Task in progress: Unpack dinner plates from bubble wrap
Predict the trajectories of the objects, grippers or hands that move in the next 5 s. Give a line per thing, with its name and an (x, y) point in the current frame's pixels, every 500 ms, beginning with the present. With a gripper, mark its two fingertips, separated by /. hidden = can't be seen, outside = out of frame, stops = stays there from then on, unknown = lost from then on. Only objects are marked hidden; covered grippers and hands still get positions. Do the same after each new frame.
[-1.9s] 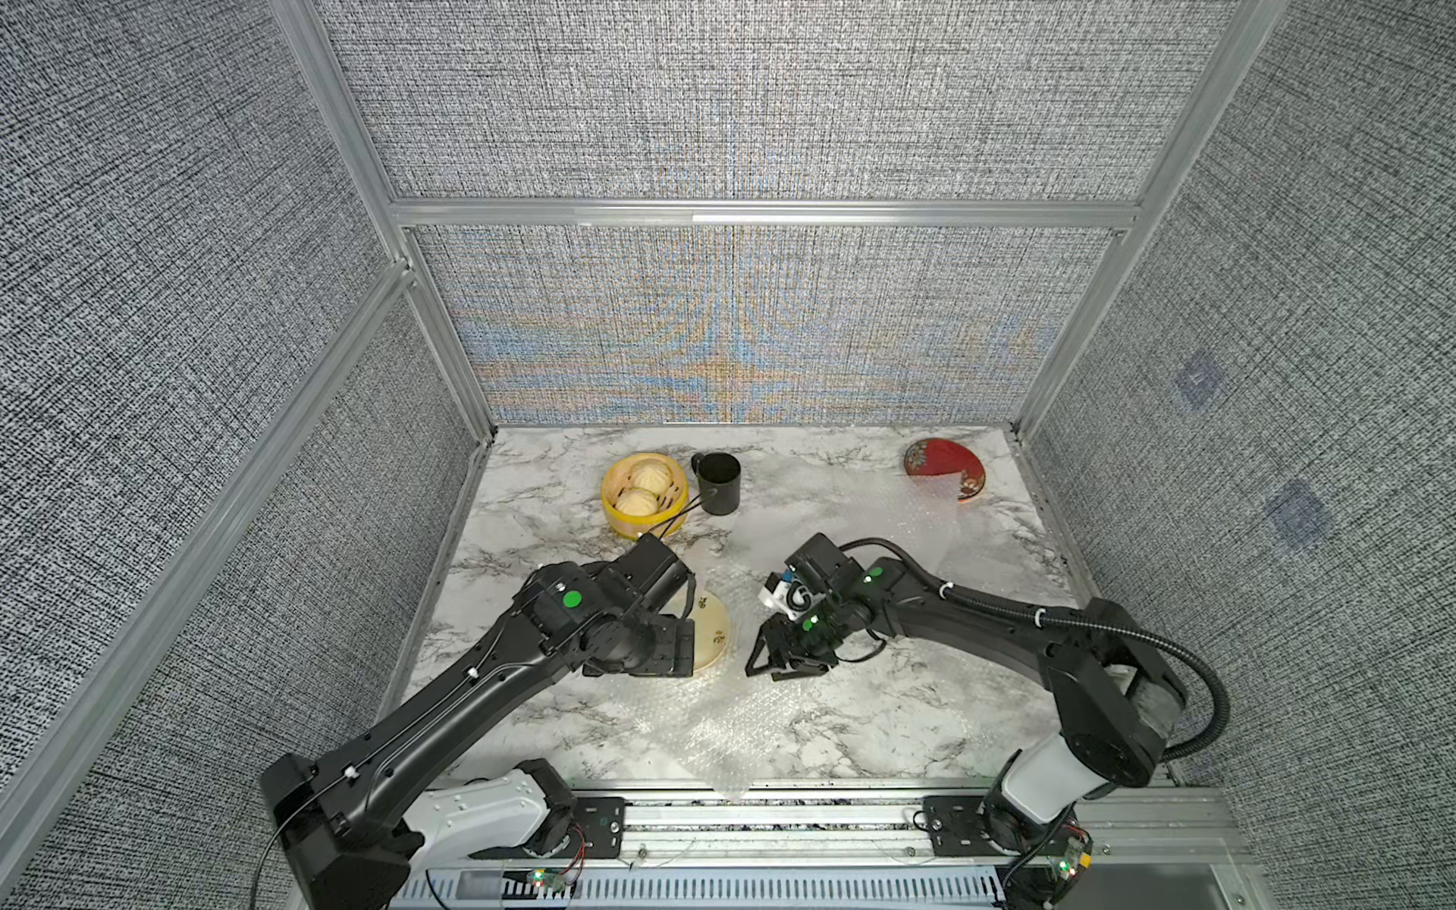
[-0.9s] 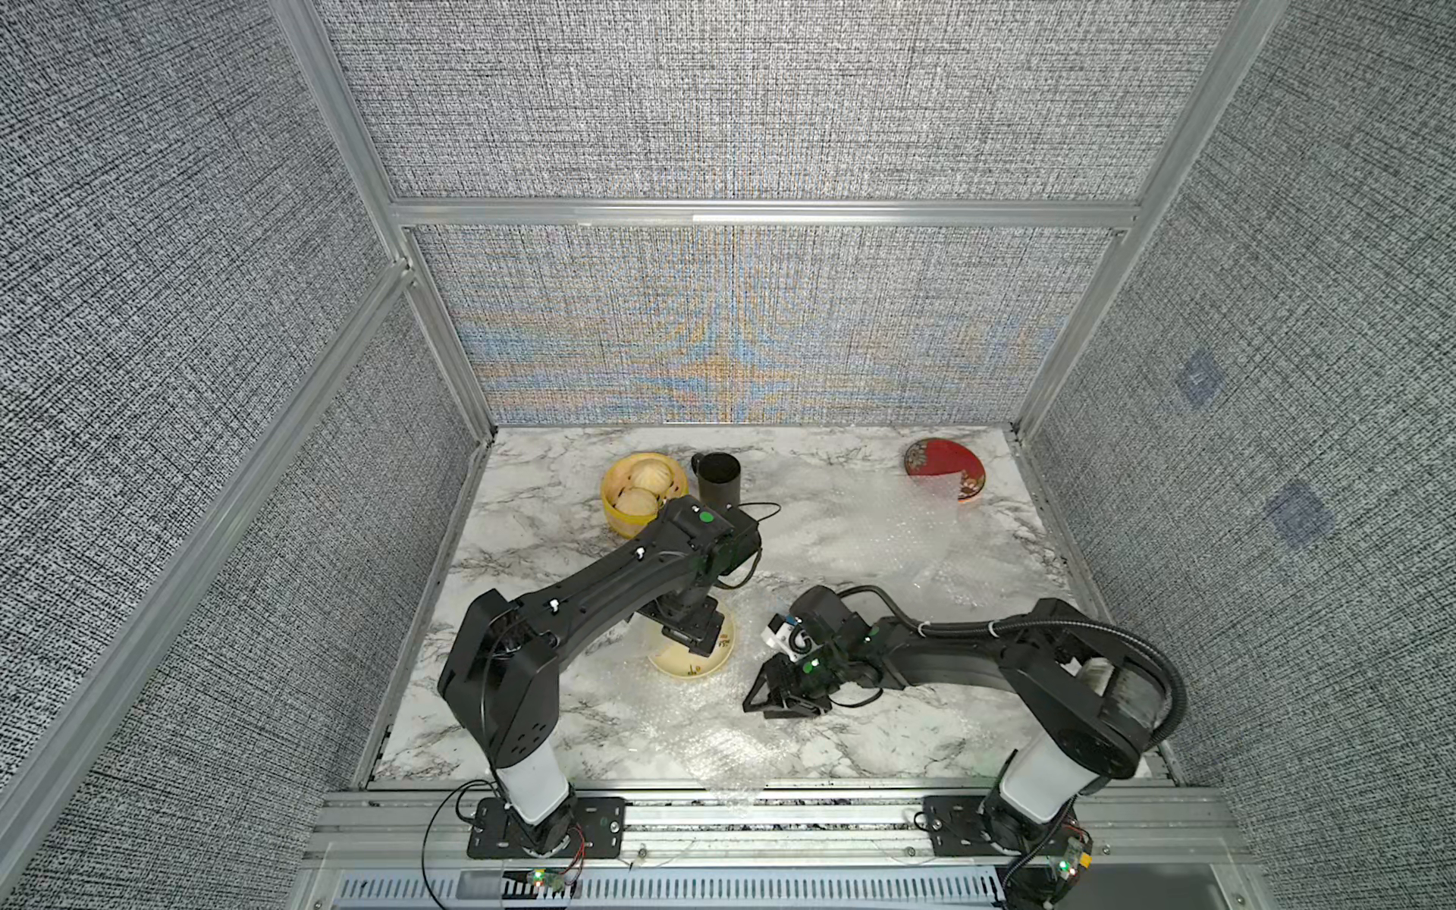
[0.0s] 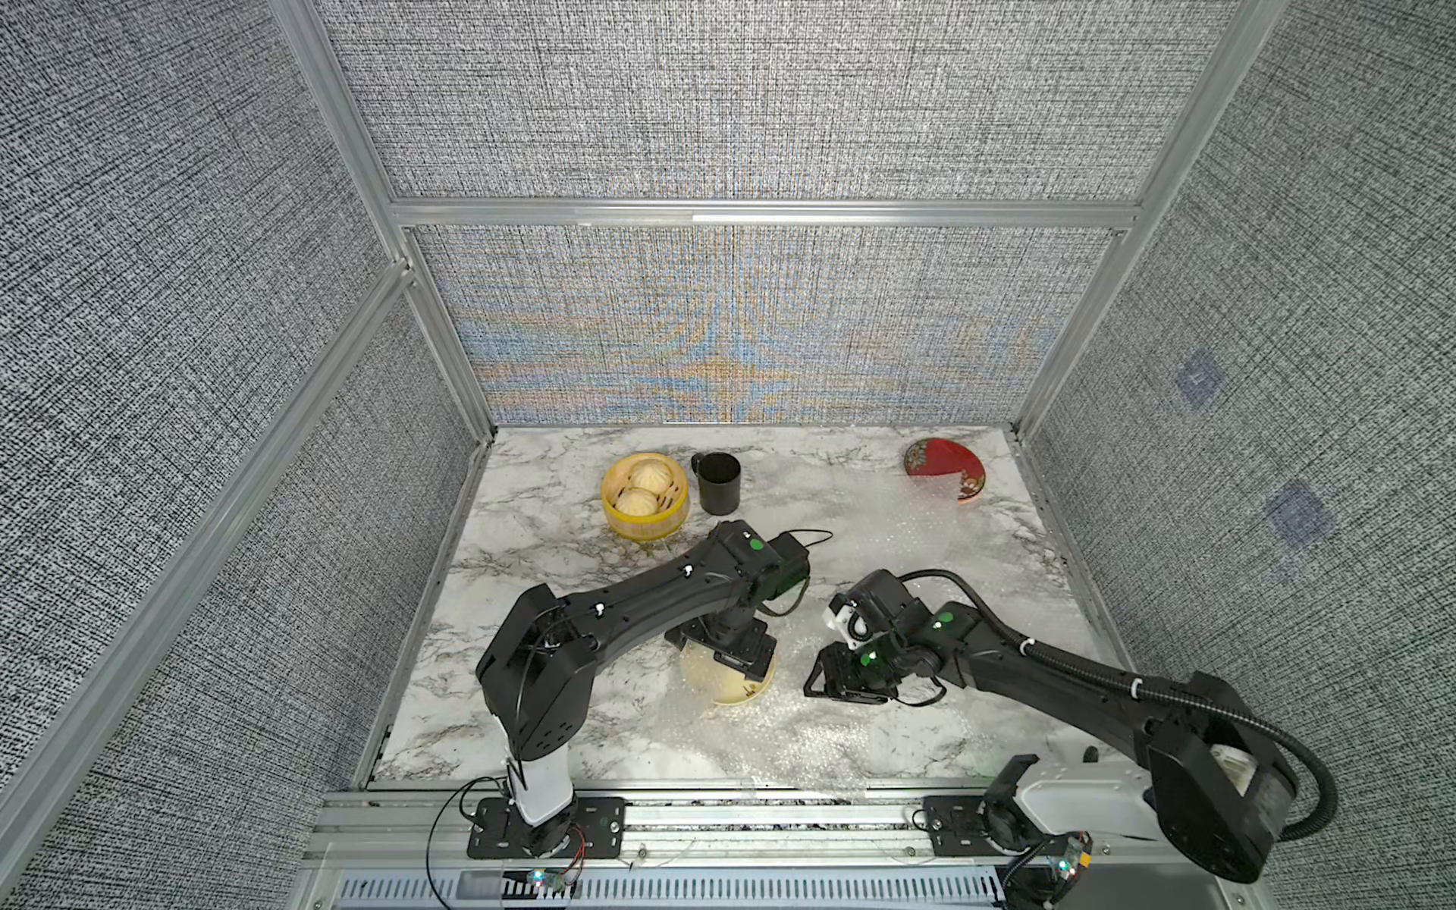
robot's left gripper: (683, 648)/(742, 674) (682, 653)/(736, 686) (678, 671)/(679, 671) (636, 670)/(637, 670) (585, 656)/(634, 658) (669, 653)/(720, 645) (661, 661)/(711, 653) (645, 691)/(692, 681) (645, 697)/(691, 684) (667, 661)/(710, 643) (696, 649)/(735, 627)
robot's right gripper: (806, 691)/(831, 695) (795, 670)/(819, 674) (805, 662)/(829, 667) (798, 658)/(823, 662) (805, 656)/(830, 660) (789, 681)/(813, 688) (790, 684)/(813, 691) (800, 701)/(824, 711) (816, 668)/(838, 681) (826, 650)/(848, 658) (800, 640)/(819, 648)

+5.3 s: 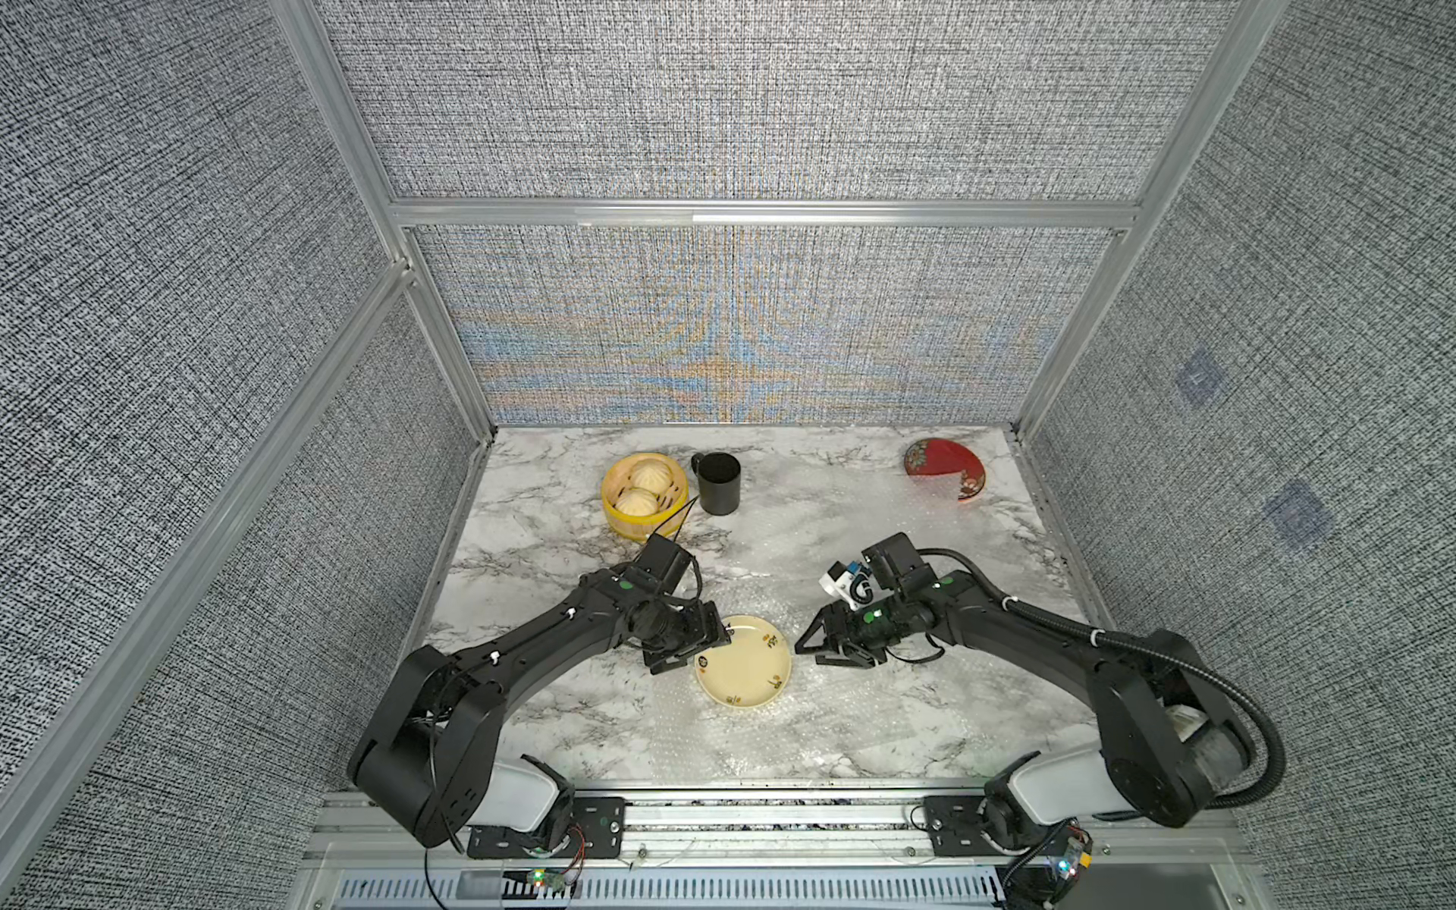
cream patterned plate: (744, 662) (744, 660) (746, 660) (746, 657) (744, 657) (744, 658) (744, 660) (745, 659) (753, 648) (767, 618) (815, 537)
robot's right gripper: (796, 649)/(815, 659) (784, 652)/(803, 662) (780, 653)/(799, 662) (776, 653)/(792, 662) (777, 659)/(792, 667) (778, 660)/(791, 668) (774, 662)/(787, 669) (769, 662)/(780, 666) (784, 662)/(786, 663) (796, 639)/(799, 640) (849, 530)/(852, 532)

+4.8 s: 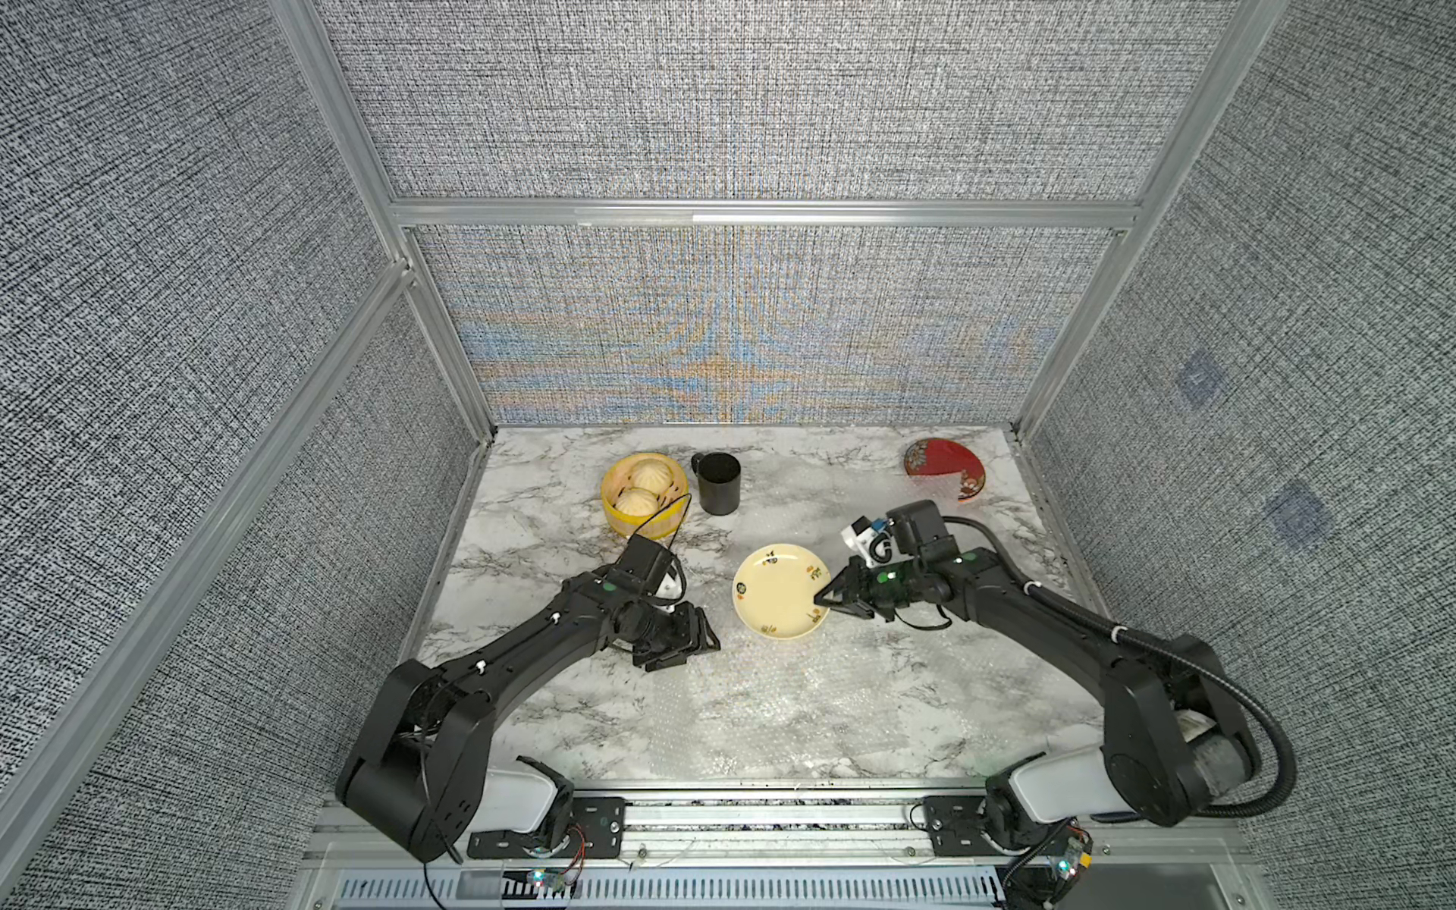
cream patterned plate: (780, 589) (855, 478) (903, 446) (931, 439) (959, 432) (983, 425) (975, 421) (972, 435) (965, 446) (958, 456) (952, 465)
robot's left gripper: (687, 659)/(718, 647) (683, 662)/(715, 649) (717, 605)/(747, 594) (707, 620)/(738, 613) (709, 612)/(740, 604) (706, 613)/(738, 603) (704, 615)/(736, 604) (703, 615)/(735, 604) (702, 615)/(735, 606) (699, 621)/(732, 612) (695, 626)/(728, 616)
robot's right gripper: (815, 600)/(817, 601) (885, 497)/(886, 500) (926, 467)/(928, 470) (952, 449)/(953, 452) (999, 431)/(1000, 433) (1000, 445)/(1001, 447) (995, 437)/(996, 439) (1000, 446)/(1001, 448) (998, 459)/(1000, 461) (979, 470)/(980, 472) (972, 483)/(976, 488)

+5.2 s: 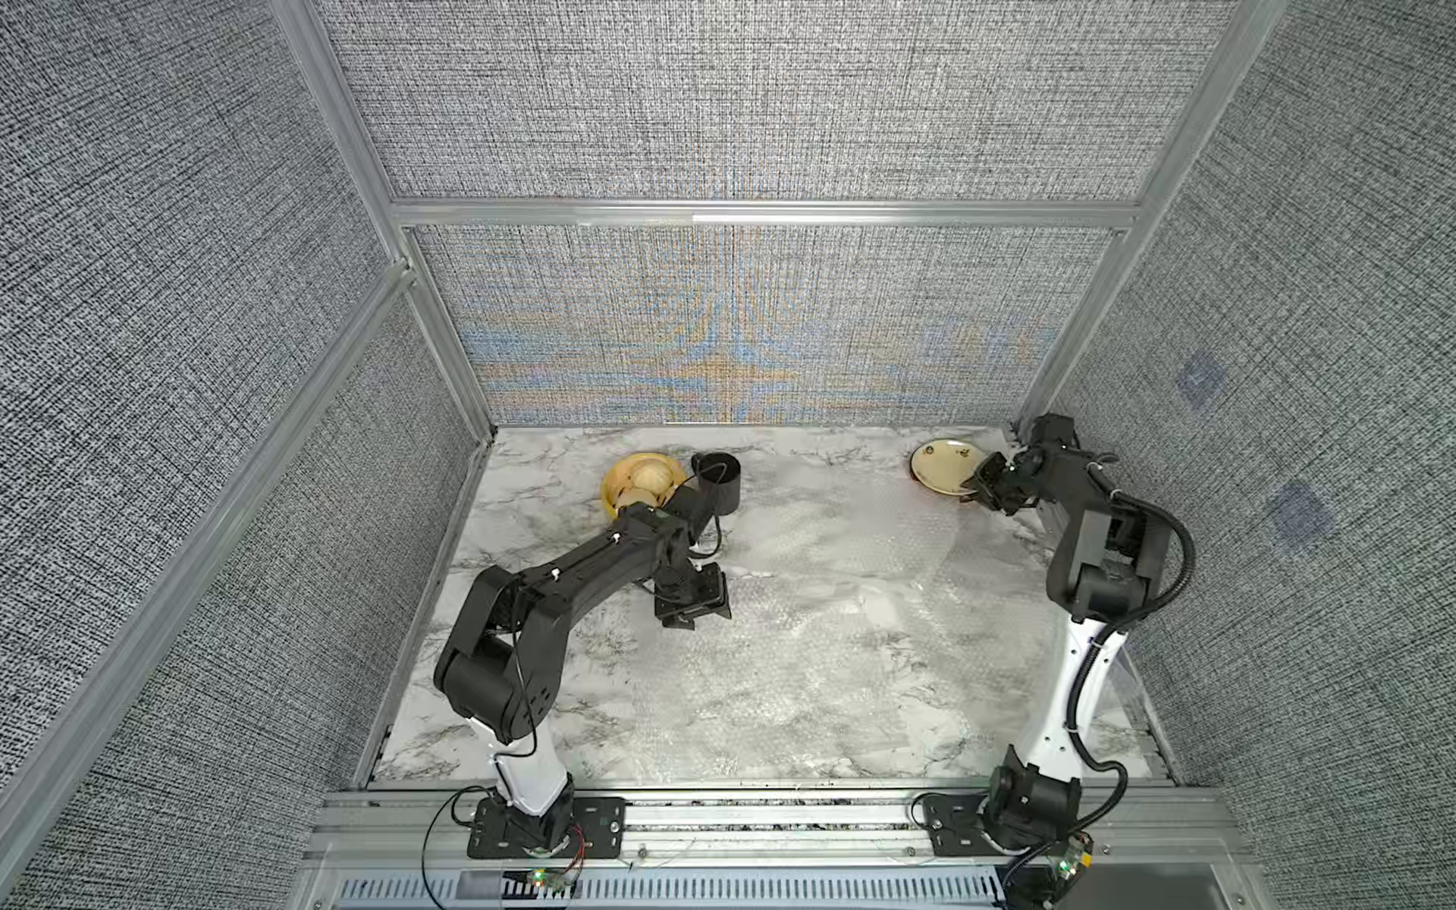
robot's left gripper: (695, 626)/(728, 617) (693, 631)/(726, 621) (691, 633)/(725, 623) (685, 644)/(719, 636) (685, 647)/(718, 639) (689, 642)/(721, 634) (687, 606)/(722, 601) (670, 587)/(711, 584) (624, 592)/(681, 591) (573, 601)/(630, 580) (553, 577)/(617, 558)
robot's right gripper: (966, 484)/(974, 494) (965, 483)/(978, 501) (971, 474)/(986, 494) (919, 511)/(929, 523) (891, 498)/(900, 508) (953, 467)/(969, 486) (979, 439)/(999, 461) (957, 450)/(1004, 470) (948, 497)/(1000, 501) (927, 521)/(976, 525) (927, 534)/(975, 541)

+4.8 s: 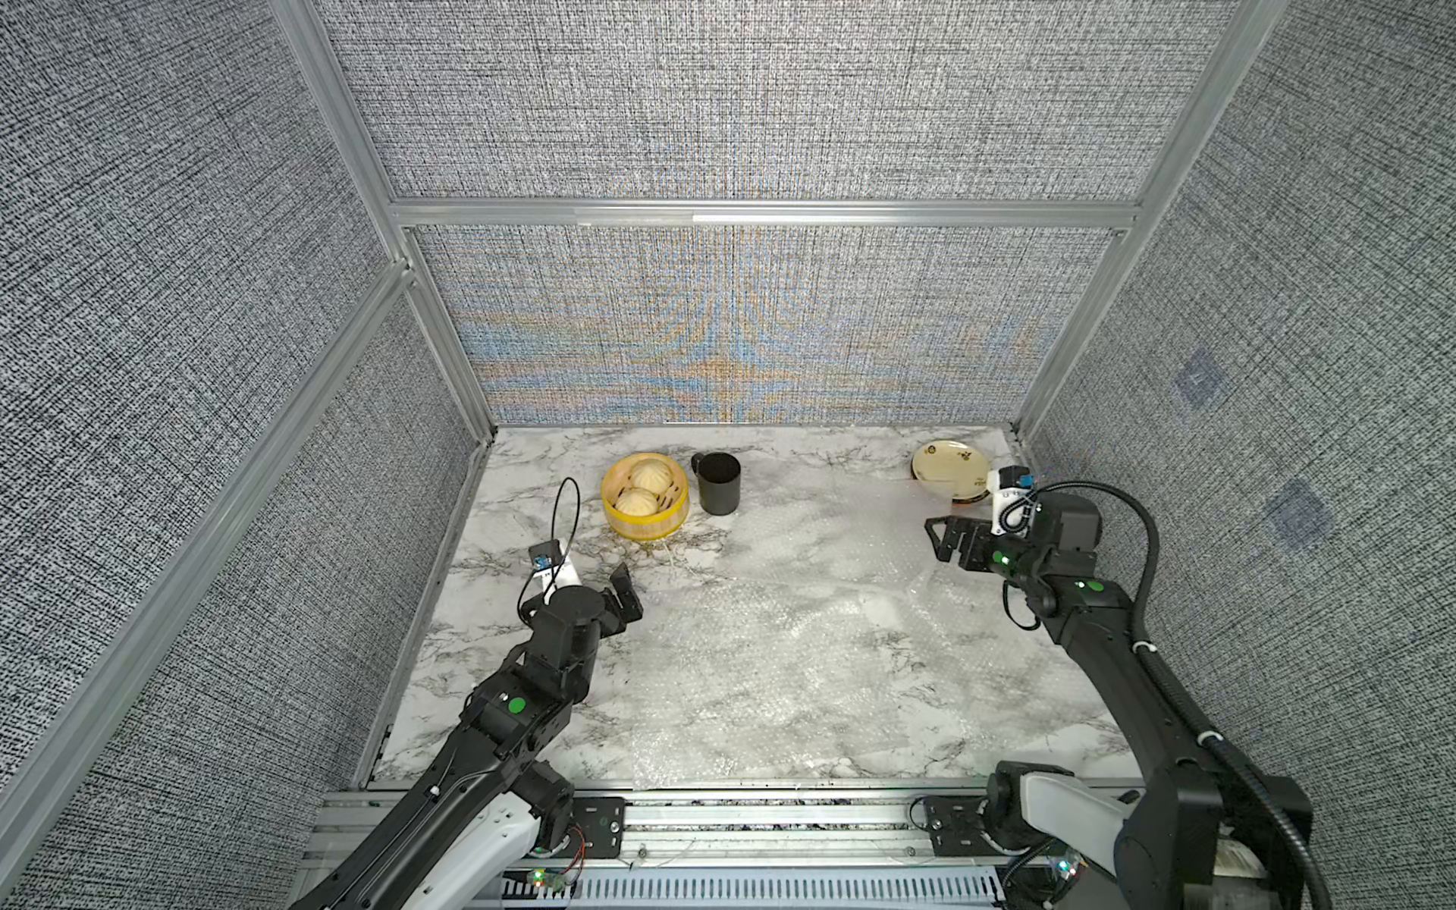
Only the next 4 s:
robot's left gripper: (560, 586)/(621, 567) (559, 564)/(623, 549) (545, 557)/(608, 541) (504, 553)/(562, 536) (518, 549)/(574, 537) (522, 554)/(579, 542) stops
robot's right gripper: (928, 522)/(977, 528) (926, 536)/(973, 543) (923, 537)/(971, 542) (922, 539)/(970, 543) (921, 540)/(969, 543) (920, 543)/(967, 545) (925, 569)/(975, 569) (931, 562)/(982, 564) (907, 537)/(958, 533)

